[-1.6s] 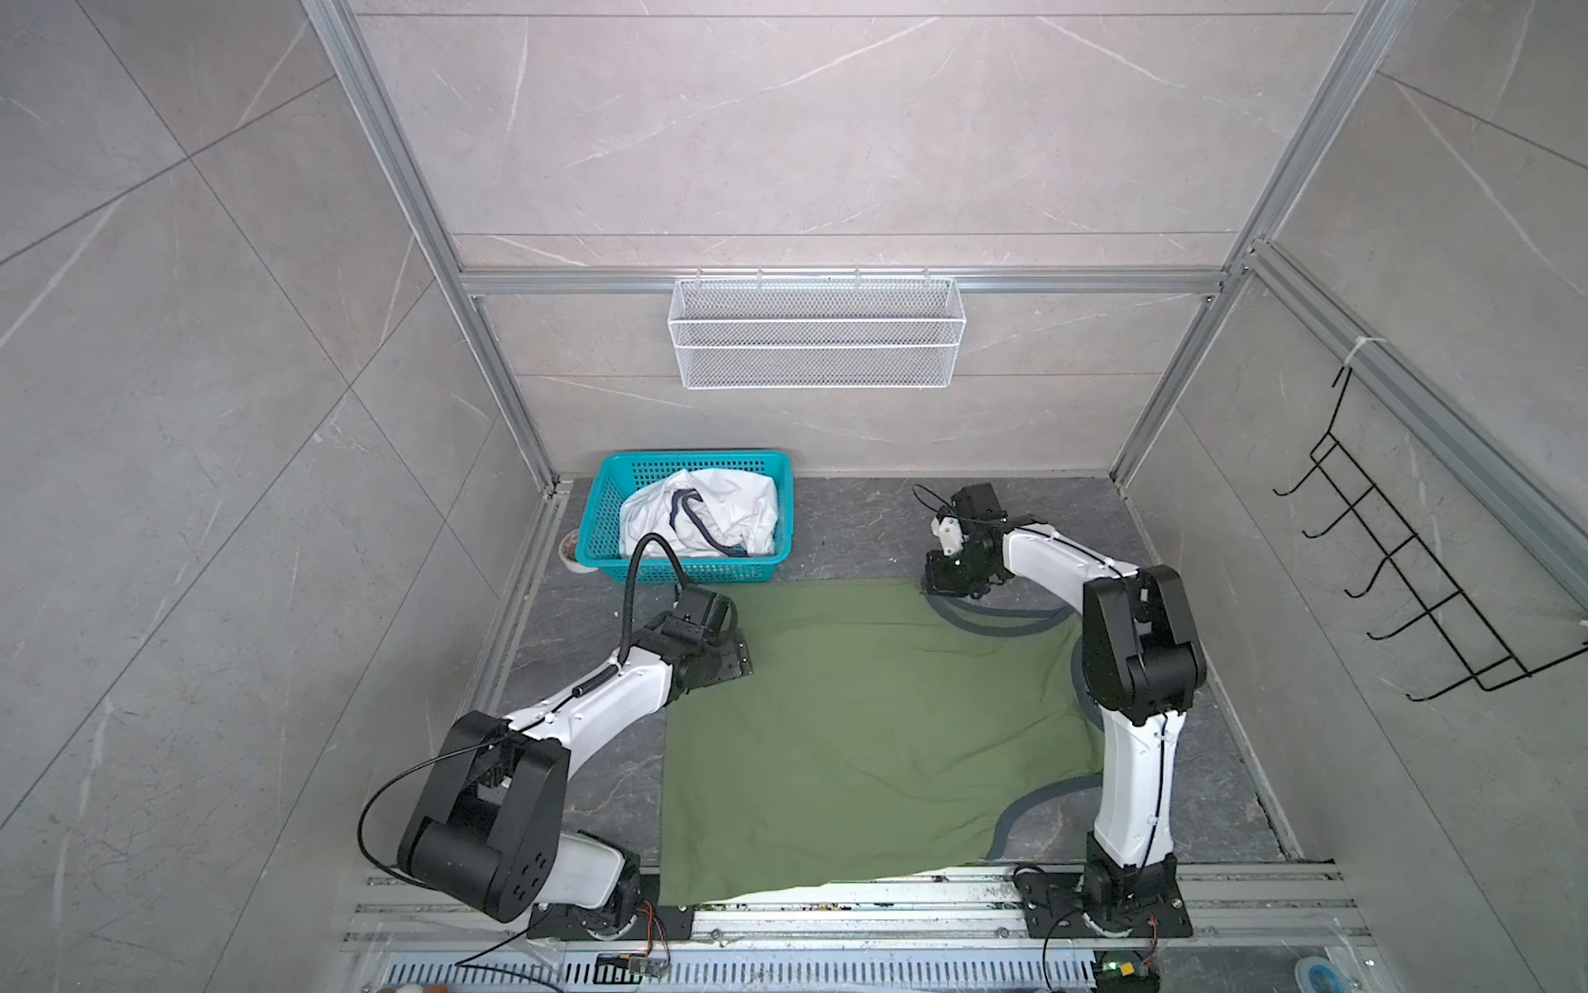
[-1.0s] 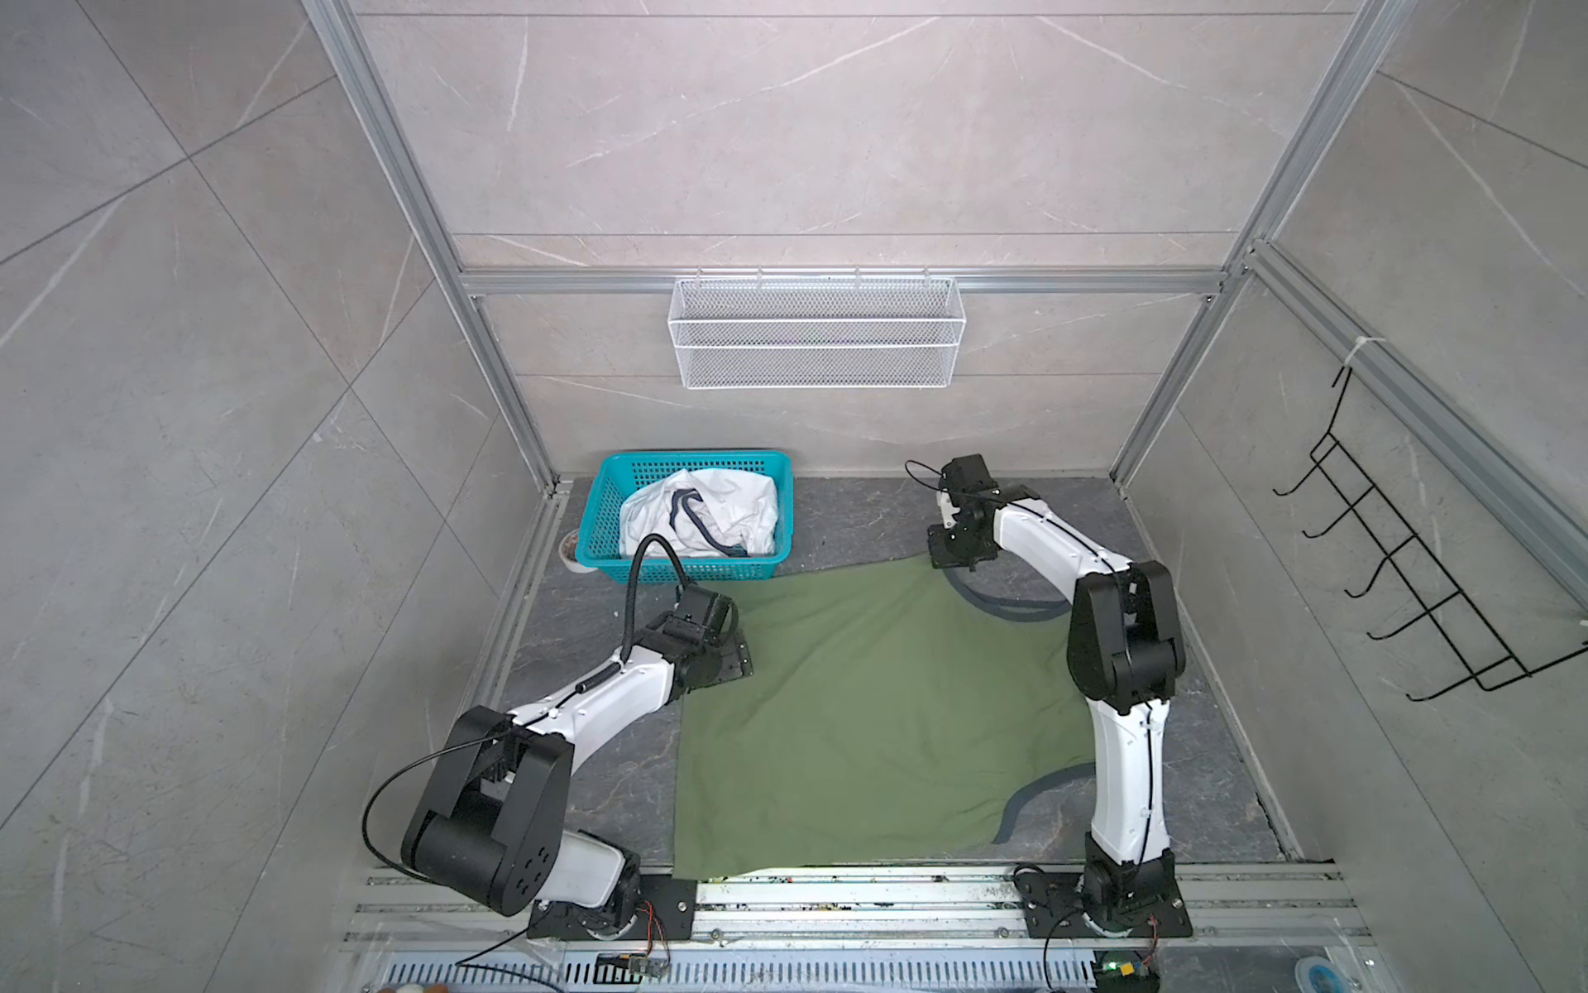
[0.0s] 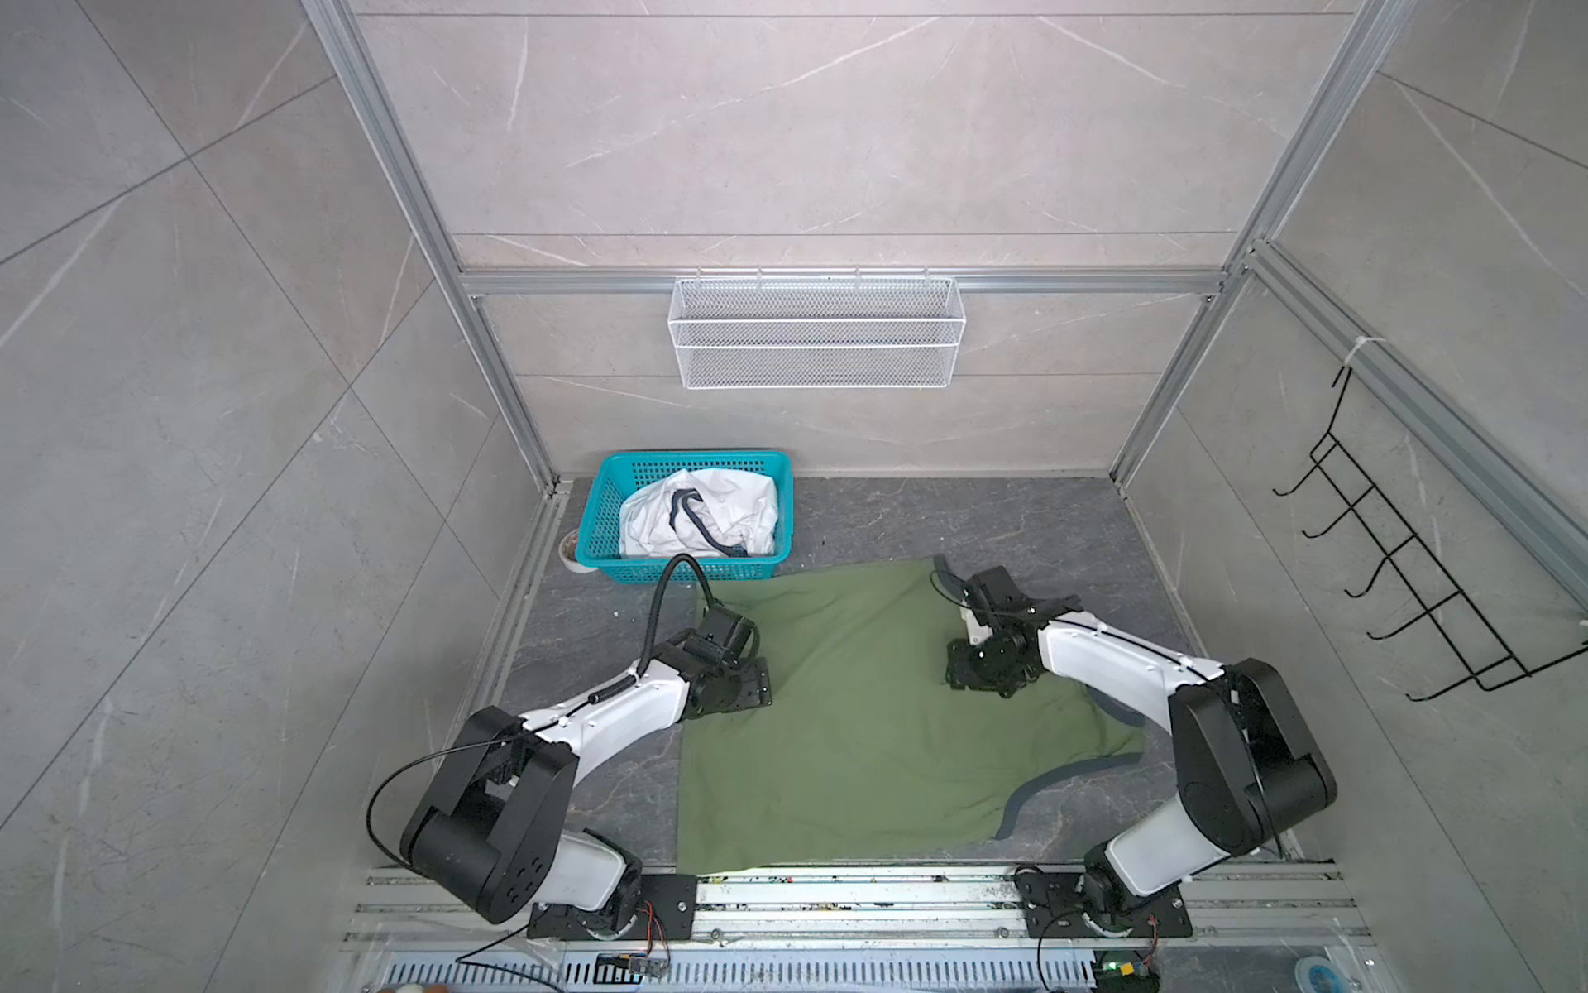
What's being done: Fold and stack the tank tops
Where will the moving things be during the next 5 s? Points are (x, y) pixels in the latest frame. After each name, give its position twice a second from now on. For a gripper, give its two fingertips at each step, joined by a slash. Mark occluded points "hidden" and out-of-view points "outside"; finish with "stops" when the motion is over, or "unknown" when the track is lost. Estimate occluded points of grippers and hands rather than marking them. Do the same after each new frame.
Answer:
robot's left gripper: (721, 695)/(767, 686) (740, 672)/(784, 663) (749, 694)/(794, 687) (732, 667)/(777, 655) (693, 623)/(718, 607) (721, 624)/(739, 613) (742, 651)/(746, 650) (708, 661)/(732, 649) (711, 646)/(732, 635) (721, 631)/(732, 626) (725, 625)/(726, 625)
robot's right gripper: (948, 678)/(978, 680) (982, 667)/(1011, 680) (1018, 671)/(1047, 689) (1026, 660)/(1054, 679) (974, 617)/(1000, 631) (967, 623)/(994, 636) (967, 649)/(994, 661) (981, 643)/(1010, 655) (954, 580)/(981, 589) (939, 569)/(965, 578) (951, 576)/(954, 577)

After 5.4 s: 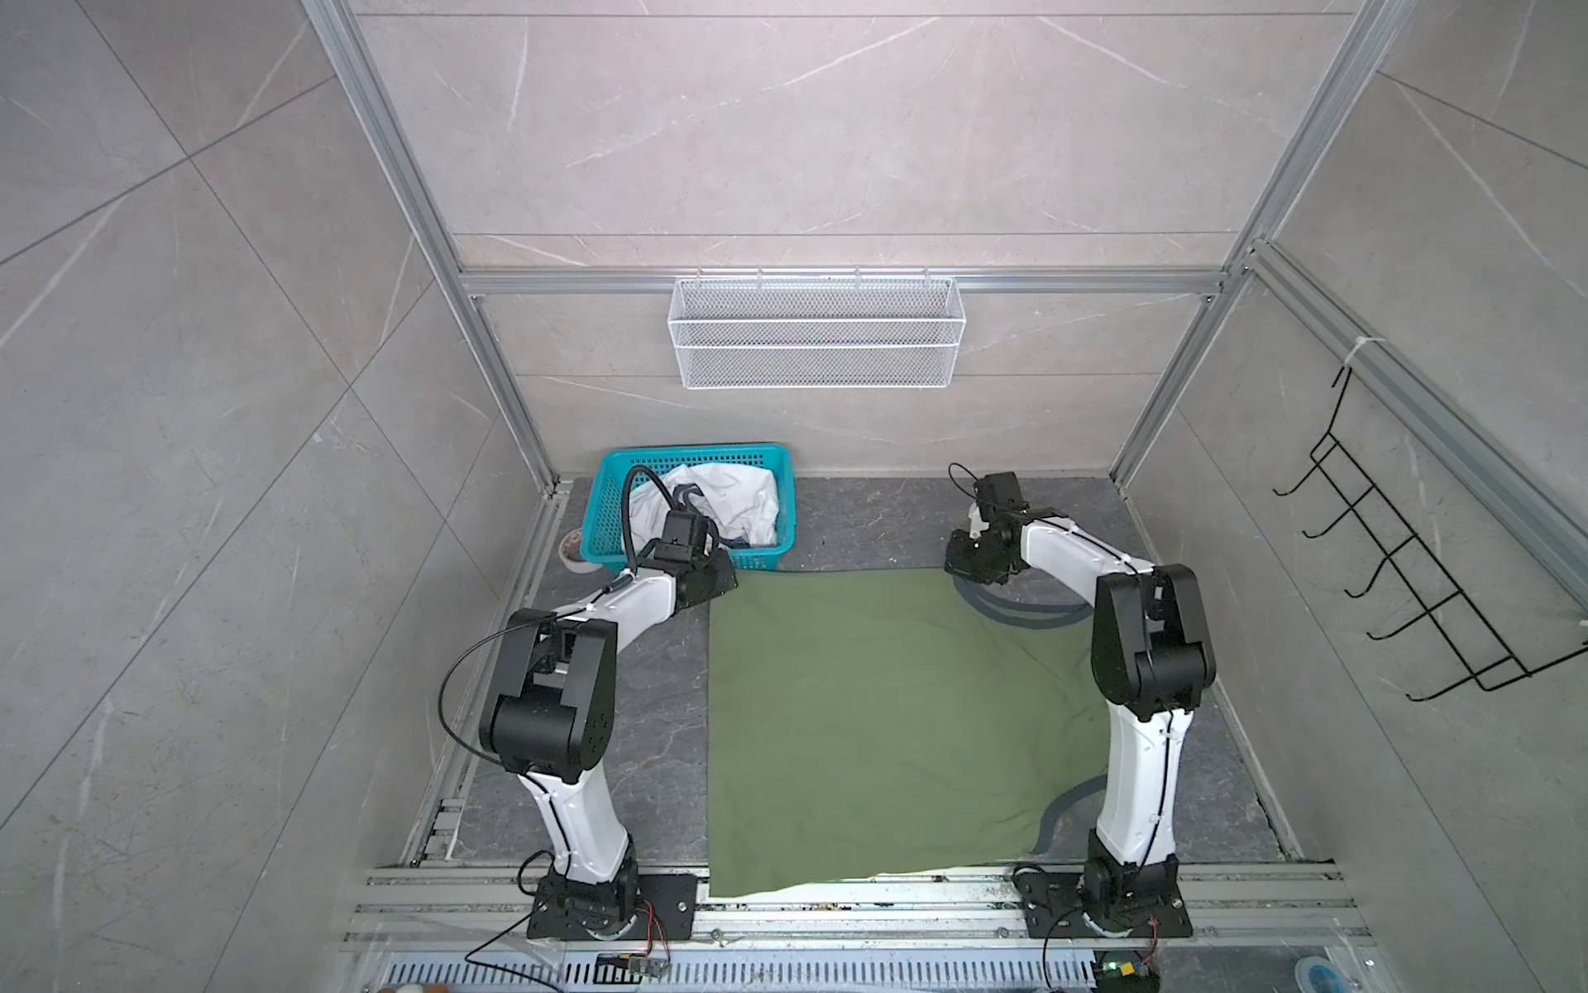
robot's left gripper: (721, 576)/(721, 575) (711, 564)/(711, 564) (712, 586)/(713, 586) (706, 608)/(707, 607) (709, 672)/(710, 672) (675, 673)/(694, 662) (736, 671)/(761, 664) (721, 689)/(747, 679) (722, 683)/(747, 671) stops
robot's right gripper: (952, 568)/(955, 569) (958, 546)/(961, 547) (962, 559)/(965, 560) (970, 605)/(972, 606) (982, 661)/(985, 662) (1001, 622)/(1030, 636) (1033, 602)/(1060, 619) (1052, 582)/(1080, 602) (1054, 596)/(1073, 610) (1081, 590)/(1085, 593) (1087, 618)/(1091, 624)

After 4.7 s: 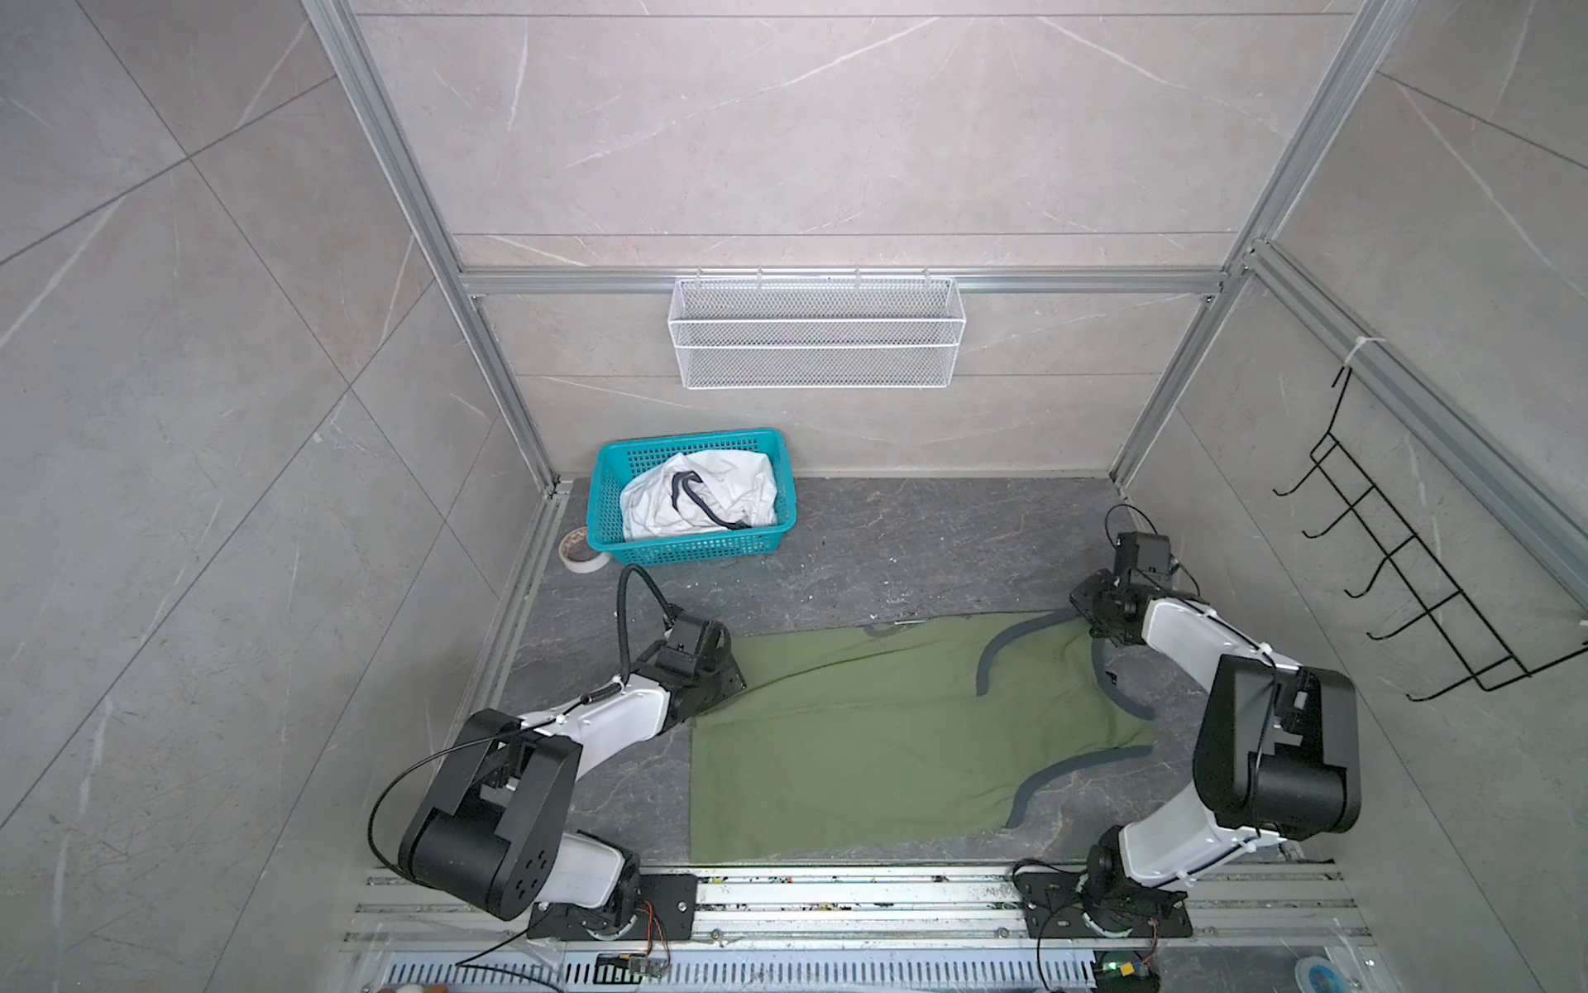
green tank top: (893, 735) (892, 737) (889, 737) (888, 737) (891, 726) (889, 698) stops
robot's left gripper: (713, 685)/(738, 671) (711, 686)/(737, 671) (703, 686)/(738, 669) (736, 669)/(773, 656) (740, 670)/(776, 658) (746, 620)/(780, 608) (737, 617)/(772, 605) (694, 711)/(735, 698) (656, 783)/(686, 768) (674, 786)/(690, 777) (689, 773)/(693, 771)
robot's right gripper: (1090, 604)/(1094, 608) (1088, 611)/(1094, 623) (1108, 624)/(1120, 653) (999, 612)/(1023, 632) (926, 632)/(951, 646) (946, 588)/(970, 604) (956, 588)/(982, 603) (959, 697)/(989, 705) (975, 745)/(1006, 756) (984, 761)/(1016, 773) (960, 776)/(987, 785)

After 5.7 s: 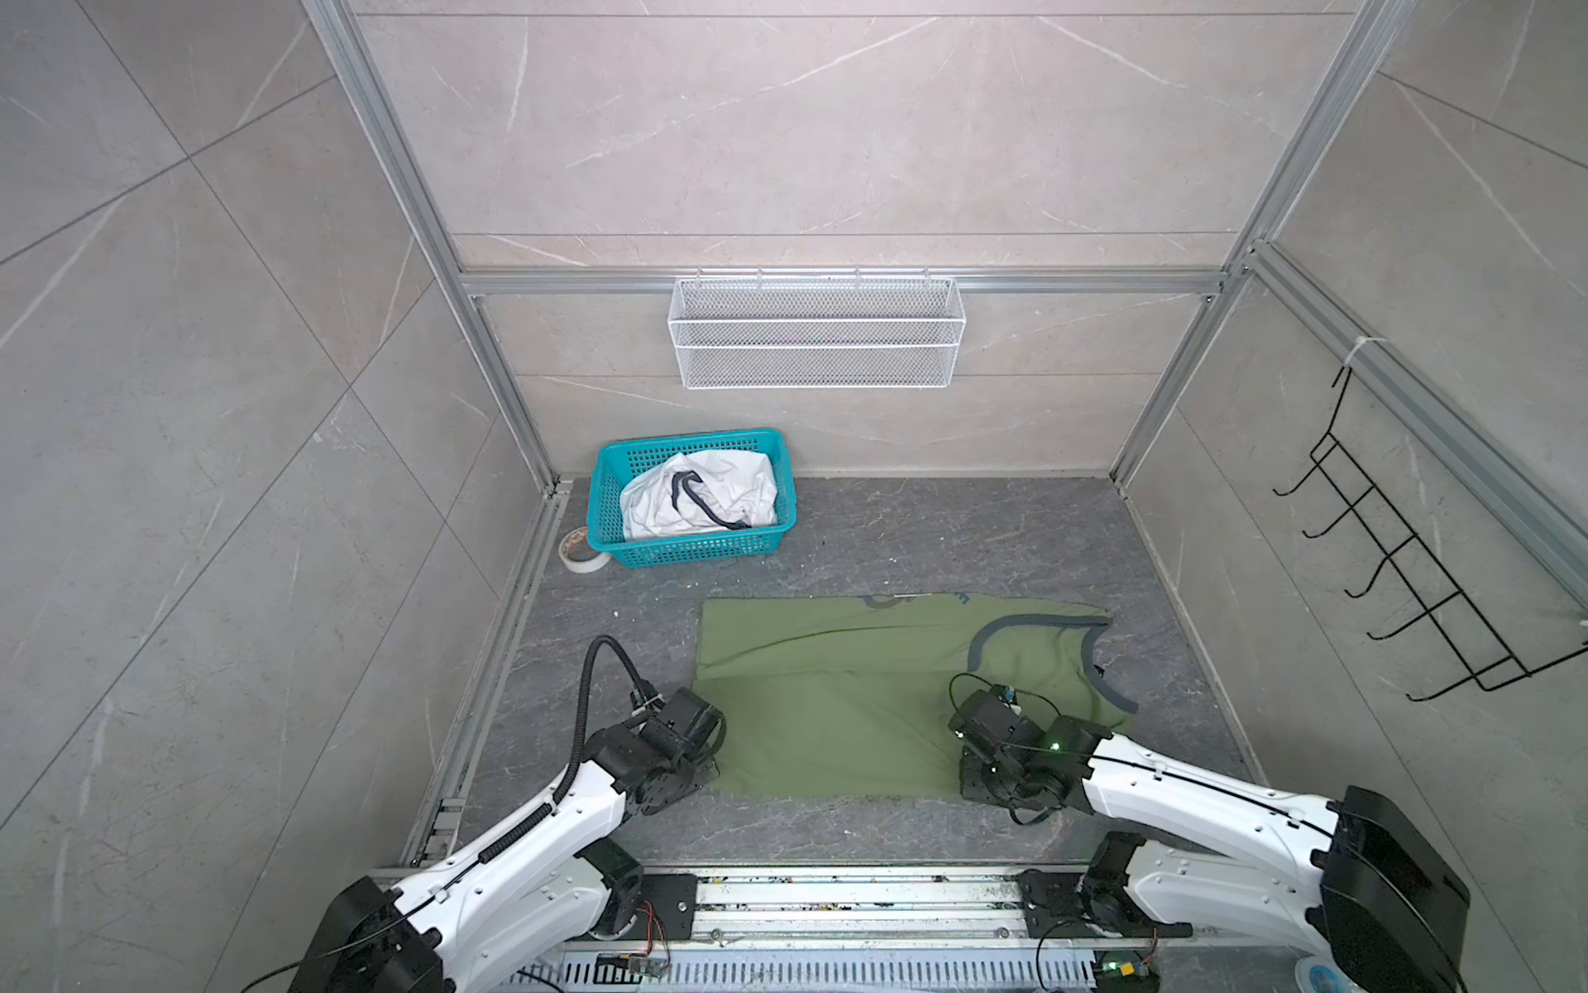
green tank top: (886, 695) (890, 683) (895, 670) (898, 660) stops
robot's left gripper: (692, 769)/(693, 769) (706, 694)/(706, 694) (704, 641)/(705, 641) (703, 647)/(703, 647) (703, 645)/(704, 645) (703, 646)/(703, 645) (697, 642)/(697, 642) (696, 626)/(699, 624) (695, 605)/(728, 590) (748, 649)/(780, 640) (731, 644)/(761, 631)
robot's right gripper: (974, 781)/(981, 782) (955, 707)/(967, 709) (940, 650)/(955, 653) (936, 658)/(962, 663) (941, 664)/(959, 669) (948, 666)/(961, 670) (962, 653)/(963, 654) (964, 639)/(966, 640) (1034, 638)/(1060, 649) (1065, 732)/(1091, 751) (1085, 700)/(1111, 720)

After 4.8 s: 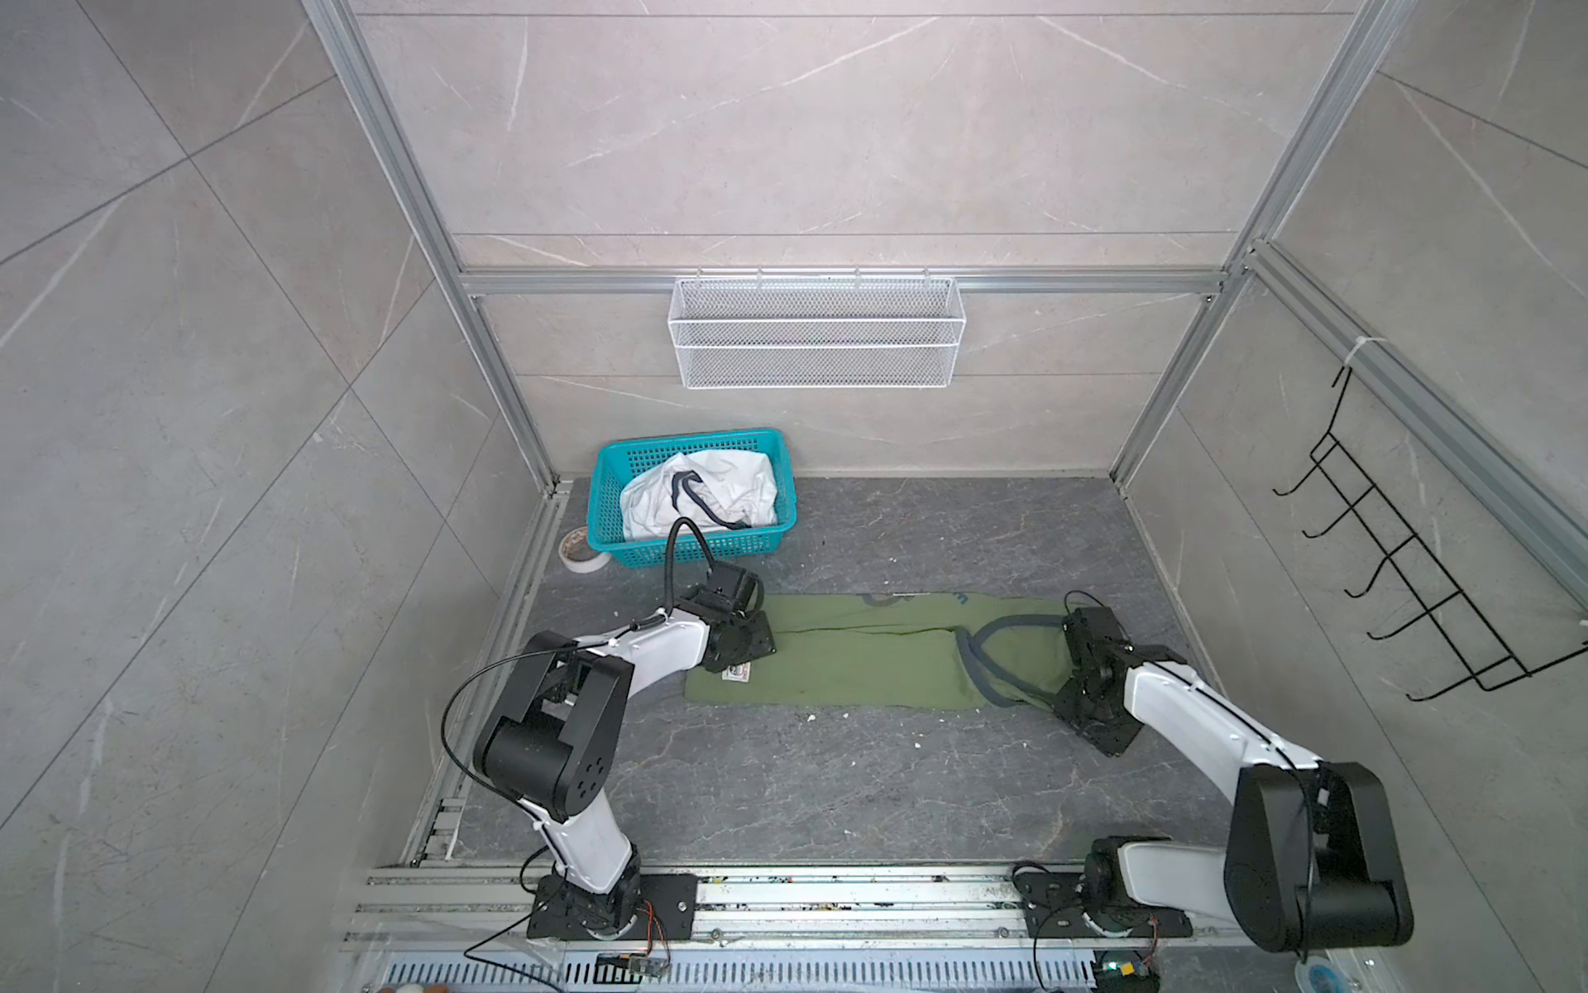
robot's left gripper: (739, 650)/(770, 639) (724, 644)/(754, 631) (720, 640)/(749, 626) (717, 638)/(746, 624) (691, 639)/(719, 622) (690, 639)/(717, 622) (690, 639)/(717, 622) (690, 639)/(717, 622) (689, 640)/(716, 621) (685, 636)/(723, 615) (761, 646)/(801, 638)
robot's right gripper: (1076, 720)/(1103, 740) (1080, 681)/(1107, 698) (1096, 695)/(1125, 718) (1097, 691)/(1106, 698) (1076, 660)/(1096, 671) (1086, 674)/(1109, 688) (1087, 694)/(1095, 698) (1098, 651)/(1100, 652) (1090, 654)/(1095, 656) (1068, 631)/(1102, 641) (962, 646)/(988, 651)

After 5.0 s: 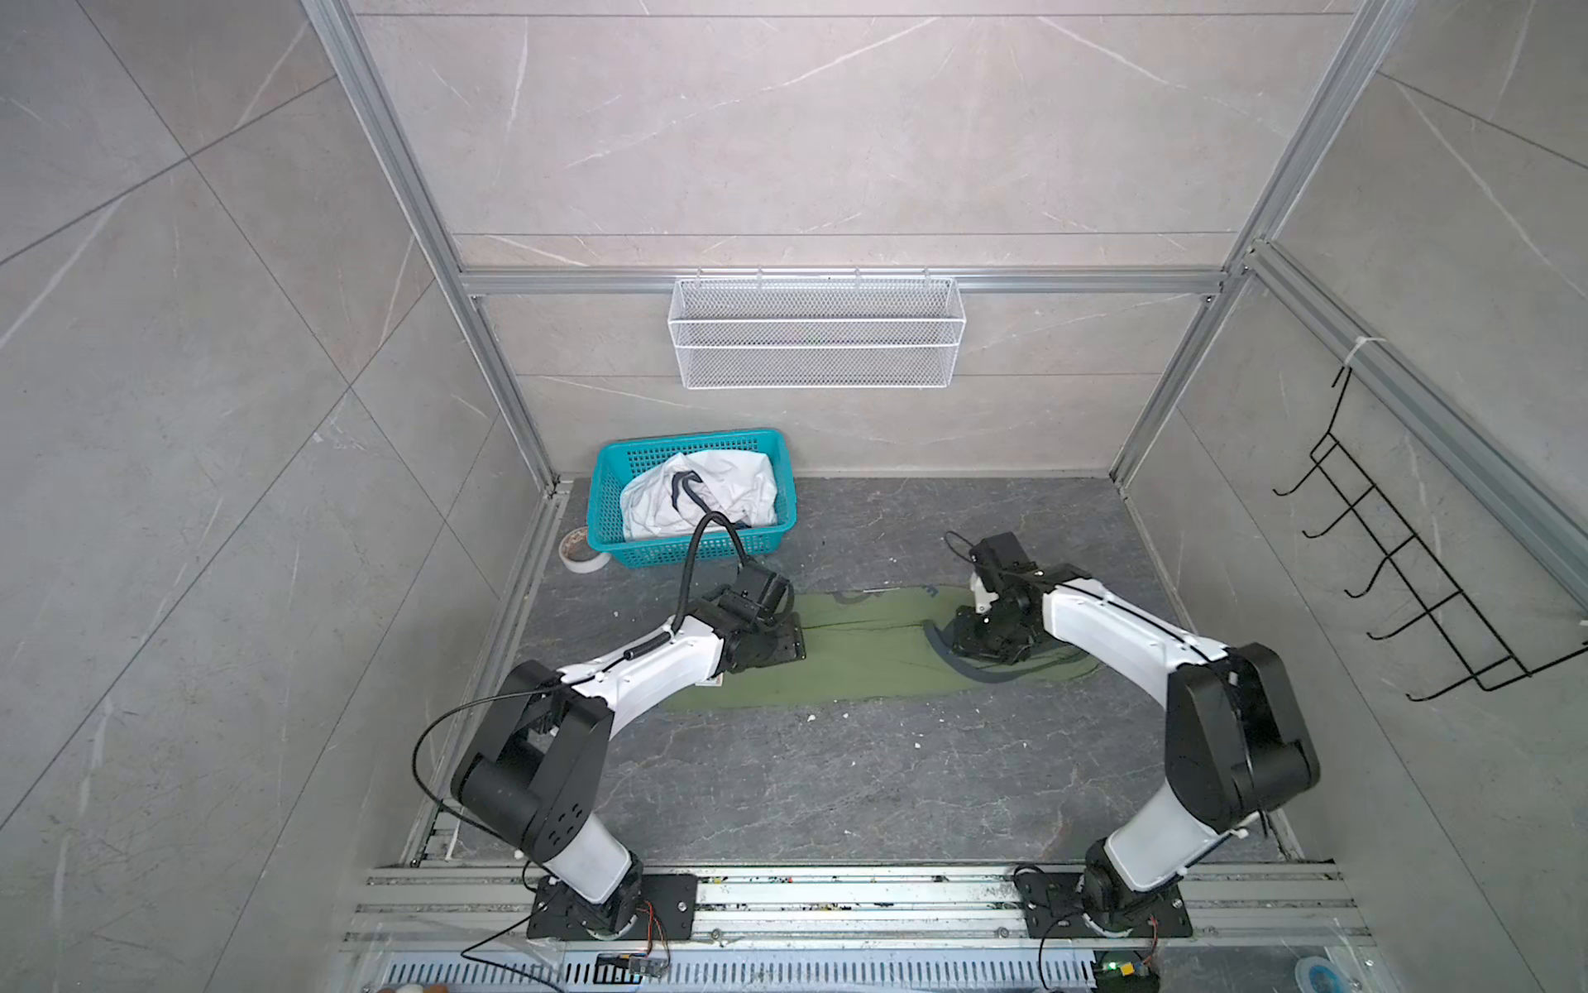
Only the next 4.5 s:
robot's left gripper: (761, 649)/(801, 640) (728, 657)/(767, 644) (727, 669)/(766, 657) (705, 642)/(747, 629) (705, 667)/(747, 657) (764, 749)/(810, 749) (802, 750)/(852, 757) (786, 737)/(831, 746) (814, 767)/(860, 778) (825, 776)/(872, 787)
robot's right gripper: (955, 649)/(980, 653) (937, 633)/(960, 636) (969, 616)/(1009, 620) (922, 633)/(974, 640) (912, 631)/(957, 640) (931, 606)/(976, 613) (947, 609)/(998, 616) (931, 629)/(980, 634) (905, 600)/(952, 602) (887, 585)/(933, 586)

